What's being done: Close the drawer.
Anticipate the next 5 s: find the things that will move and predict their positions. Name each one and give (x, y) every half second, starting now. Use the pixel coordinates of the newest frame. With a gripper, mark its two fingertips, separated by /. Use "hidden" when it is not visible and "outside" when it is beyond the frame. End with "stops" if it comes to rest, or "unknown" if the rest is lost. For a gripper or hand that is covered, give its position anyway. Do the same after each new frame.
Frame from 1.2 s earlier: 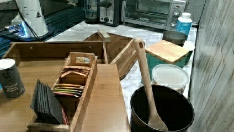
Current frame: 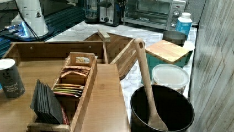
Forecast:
wooden drawer: (56, 59) (56, 59) (56, 59) (56, 59) (56, 59) (56, 59) (55, 60) (54, 63) (52, 67) hidden hidden
black robot gripper: outside outside (93, 27)/(92, 23) (89, 30)/(88, 27) (82, 35)/(82, 33) (74, 40)/(75, 39) (66, 45)/(67, 44) (65, 49)/(66, 48) (70, 53)/(71, 51) (69, 59)/(70, 58) (67, 65)/(68, 64)

